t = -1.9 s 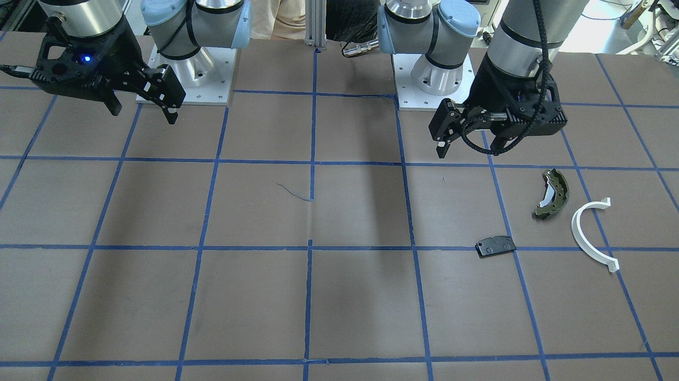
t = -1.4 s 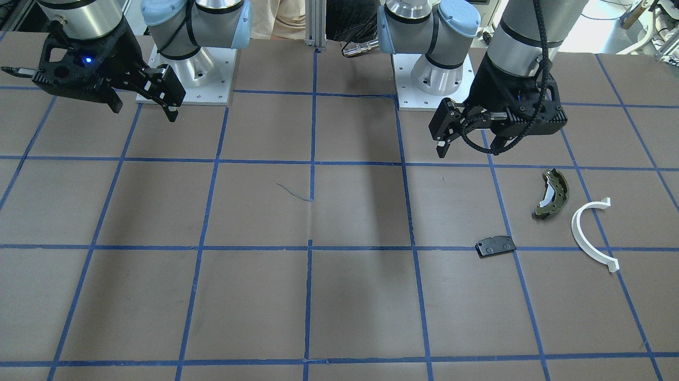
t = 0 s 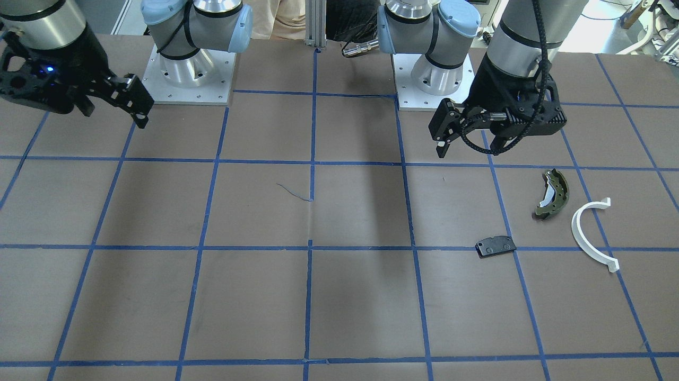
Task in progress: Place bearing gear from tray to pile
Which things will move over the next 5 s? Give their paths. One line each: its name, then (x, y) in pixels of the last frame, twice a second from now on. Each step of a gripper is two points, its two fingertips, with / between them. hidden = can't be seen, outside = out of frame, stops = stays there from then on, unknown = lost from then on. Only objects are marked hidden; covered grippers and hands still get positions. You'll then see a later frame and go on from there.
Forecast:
robot's right gripper: (139, 126)/(89, 114) (59, 144)/(10, 134) outside outside outside outside outside outside outside outside outside

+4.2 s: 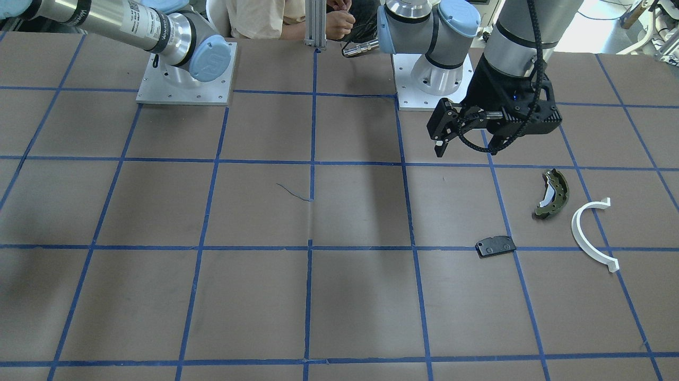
robot's left gripper: (488, 153)/(440, 154) (487, 152)/(439, 154) (487, 152)/(439, 154) (487, 152)/(439, 154) (487, 153)/(439, 155) (487, 152)/(439, 154) (487, 152)/(439, 154) (487, 152)/(438, 154) (482, 161)/(435, 163) (454, 196)/(413, 198) (391, 222)/(353, 225)
robot's right gripper: outside outside outside (46, 276)/(35, 275) (197, 265)/(187, 262) (283, 238)/(275, 236) (331, 224)/(323, 222) (343, 218)/(334, 216) (345, 230)/(309, 224) (233, 248)/(189, 241) (80, 235)/(31, 234)

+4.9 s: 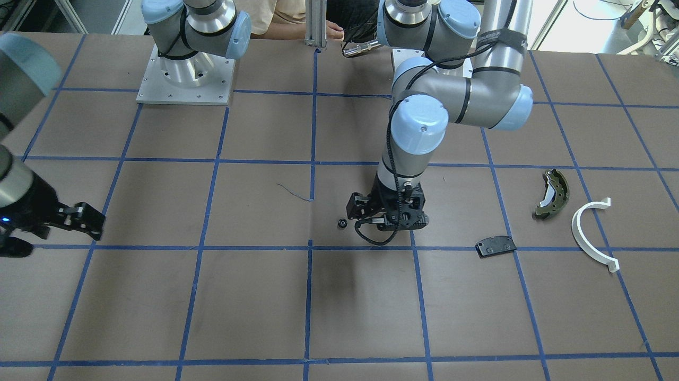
small black bearing gear: (342, 223) hidden hidden hidden hidden hidden hidden hidden hidden (505, 217) hidden
robot's left gripper: (400, 221)/(361, 224) (372, 227)/(336, 228) (367, 227)/(332, 227) (361, 228)/(337, 229) (354, 232)/(346, 232) (392, 246)/(384, 247) (454, 248)/(446, 248) (495, 232)/(487, 232) (510, 221)/(503, 221) (521, 220)/(494, 218) (516, 219)/(478, 217)
robot's right gripper: (103, 237)/(54, 236) outside outside outside outside outside outside outside outside outside outside

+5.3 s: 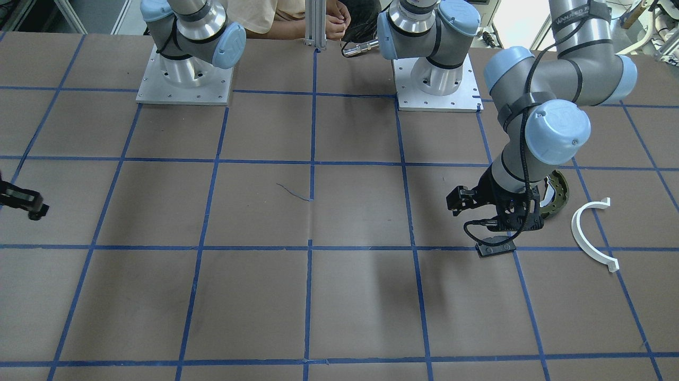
robot's left gripper: (495, 210)/(455, 212) (455, 178)/(409, 181) (459, 137)/(409, 137) (473, 122)/(421, 120) (474, 131)/(422, 129) (472, 135)/(420, 133) (451, 170)/(404, 168) (407, 207)/(369, 207) (379, 208)/(344, 209) (374, 208)/(341, 209) (362, 210)/(352, 210)
robot's right gripper: (43, 212)/(37, 211) (179, 206)/(174, 204) (268, 195)/(263, 193) (326, 199)/(321, 196) (348, 197)/(344, 195) (352, 207)/(329, 198) (293, 230)/(261, 219) (216, 206)/(176, 196) (175, 154)/(126, 141) (171, 137)/(119, 125) (183, 135)/(131, 124)

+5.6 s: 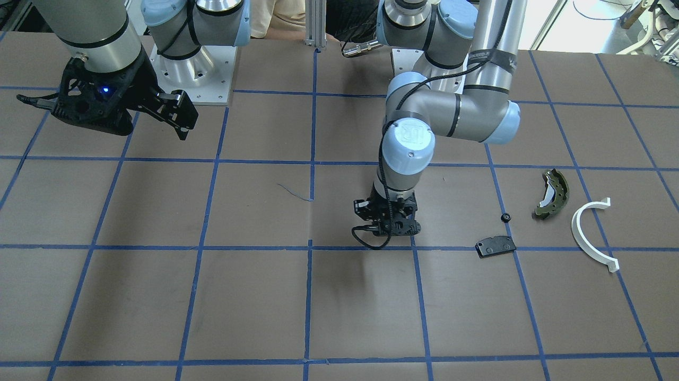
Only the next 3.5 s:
robot's left gripper: (384, 222)/(375, 222) (470, 229)/(460, 229) (528, 220)/(519, 219) (531, 217)/(521, 216) (536, 215)/(508, 212) (535, 209)/(496, 205) (494, 173)/(446, 172) (482, 137)/(428, 133)

